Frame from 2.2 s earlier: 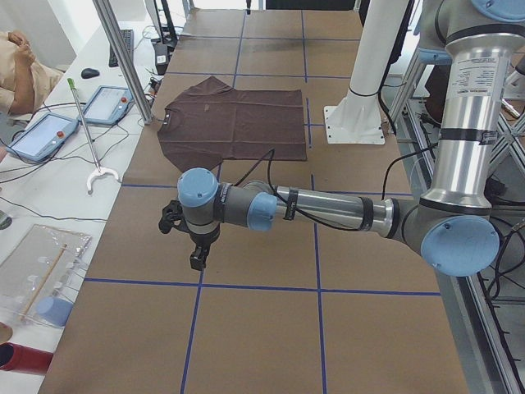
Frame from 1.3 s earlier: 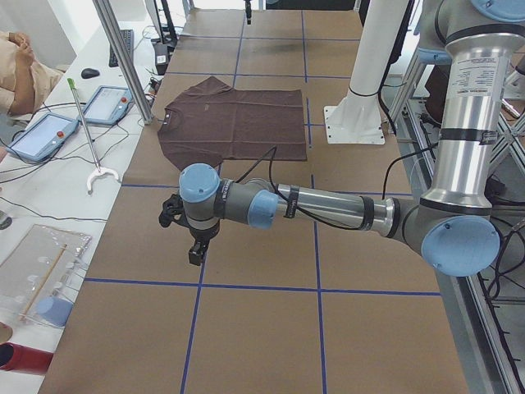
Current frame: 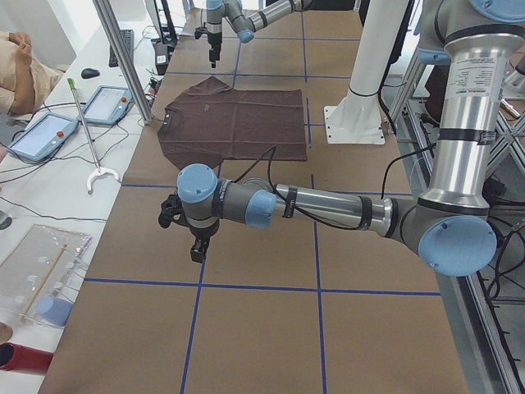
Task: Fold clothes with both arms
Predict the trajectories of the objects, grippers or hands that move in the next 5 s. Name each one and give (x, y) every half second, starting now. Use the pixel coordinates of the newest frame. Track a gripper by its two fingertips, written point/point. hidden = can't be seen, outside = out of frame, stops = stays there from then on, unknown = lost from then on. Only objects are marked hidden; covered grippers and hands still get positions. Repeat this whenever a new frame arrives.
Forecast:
robot's left gripper: (202, 257)/(212, 229) (203, 257)/(213, 230) (204, 257)/(214, 229) (204, 257)/(214, 230) (204, 257)/(214, 230) (204, 258)/(214, 230) (204, 257)/(214, 230) (205, 254)/(215, 227) (210, 219)/(221, 196) (214, 182)/(219, 162) (202, 177)/(205, 161)
robot's right gripper: (215, 67)/(219, 60) (210, 76)/(216, 69) (211, 79)/(217, 72) (212, 80)/(217, 74) (214, 78)/(214, 78) (209, 83)/(209, 83) (207, 95)/(207, 95) (206, 98)/(208, 96) (203, 99)/(211, 92) (222, 83)/(229, 77) (233, 72)/(240, 68)

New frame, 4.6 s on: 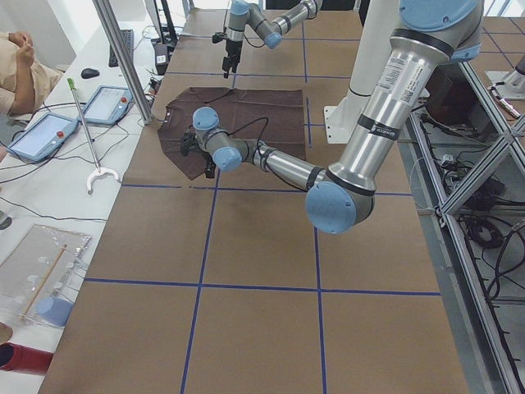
robot's left gripper: (212, 177)/(216, 158) (199, 178)/(202, 163) (193, 181)/(195, 169) (191, 181)/(194, 171) (192, 177)/(192, 176) (191, 163)/(191, 163) (198, 146)/(198, 146) (198, 144)/(198, 143) (196, 139)/(196, 139) stops
robot's right gripper: (226, 79)/(233, 73) (234, 72)/(241, 67) (234, 72)/(241, 67) stops

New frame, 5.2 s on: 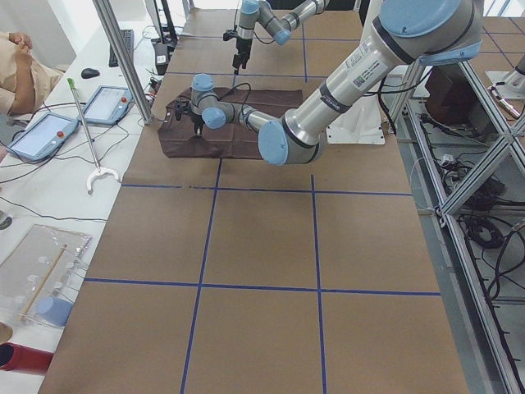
robot's left gripper: (198, 137)/(198, 136) (203, 135)/(204, 124) (231, 132)/(231, 119) (240, 131)/(239, 117) (242, 129)/(240, 114) (242, 129)/(240, 113) (242, 130)/(240, 114) (245, 130)/(243, 114) (277, 143)/(274, 129) (296, 152)/(292, 141) (303, 159)/(298, 149)
robot's right gripper: (237, 75)/(244, 69) (241, 76)/(248, 71) (273, 85)/(279, 78) (296, 89)/(303, 82) (300, 92)/(309, 87) (298, 93)/(306, 89) (299, 93)/(303, 90) (300, 90)/(300, 90) stops

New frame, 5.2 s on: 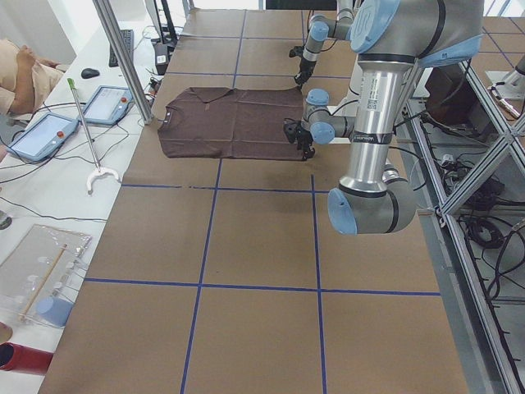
dark brown T-shirt: (234, 124) (234, 124) (234, 124) (235, 123) (239, 122) (243, 122) (242, 122) (233, 124) (224, 125) (220, 126) (219, 126)
robot's left gripper: (303, 160)/(299, 150) (304, 162)/(300, 153) (304, 161)/(301, 156) (303, 155)/(303, 154) (316, 140)/(316, 140) (322, 134)/(322, 133) (290, 127)/(290, 127) (252, 127)/(251, 127) (221, 133)/(221, 133) (200, 138)/(200, 137) (194, 144)/(194, 143)
robot's right gripper: (299, 89)/(299, 89) (299, 89)/(299, 89) (298, 89)/(298, 89) (297, 88)/(297, 87) (306, 80)/(307, 80) (311, 70)/(311, 70) (288, 66)/(288, 66) (257, 69)/(257, 69) (231, 72)/(231, 72) (212, 76)/(213, 76) (208, 81)/(208, 81)

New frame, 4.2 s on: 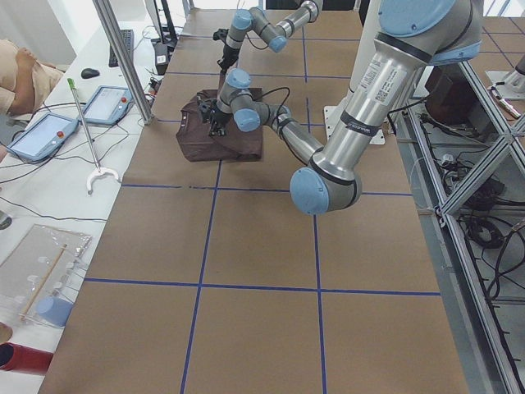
dark brown T-shirt: (221, 126) (219, 126) (218, 126) (217, 126) (217, 126) (217, 126) (217, 126) (217, 126) (217, 126) (223, 124) (242, 117)
robot's left gripper: (210, 135)/(210, 135) (197, 140)/(197, 139) (193, 146)/(193, 146) (199, 150)/(197, 141) (200, 149)/(198, 135) stops
robot's right gripper: (223, 73)/(223, 73) (209, 78)/(209, 78) (208, 84)/(209, 83) (211, 86)/(215, 84) (233, 83)/(238, 81) (246, 87)/(252, 85) (250, 92)/(256, 89) (251, 93)/(256, 90) (251, 92)/(254, 91) (251, 89)/(251, 89) (265, 84)/(265, 84)

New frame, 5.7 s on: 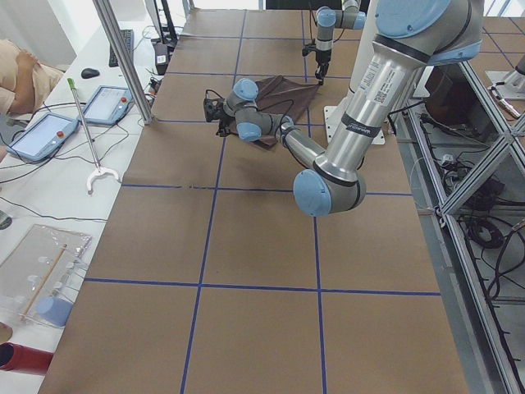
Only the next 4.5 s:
dark brown T-shirt: (270, 108) (272, 109) (272, 109) (272, 109) (272, 109) (271, 110) (269, 111) (253, 117) (241, 122) (235, 124)
robot's left gripper: (218, 134)/(216, 120) (250, 128)/(247, 115) (272, 140)/(267, 128) (275, 146)/(270, 135) (275, 149)/(270, 139) (270, 146)/(270, 145) (260, 146)/(260, 145) (215, 129)/(215, 128) (186, 122)/(186, 121) (201, 126)/(199, 114)
robot's right gripper: (321, 85)/(321, 85) (322, 81)/(325, 78) (304, 73)/(313, 69) (301, 73)/(310, 68) (301, 73)/(310, 69) (301, 73)/(309, 69) (299, 73)/(308, 68) (294, 73)/(303, 70) (289, 75)/(298, 74) (284, 87)/(293, 83)

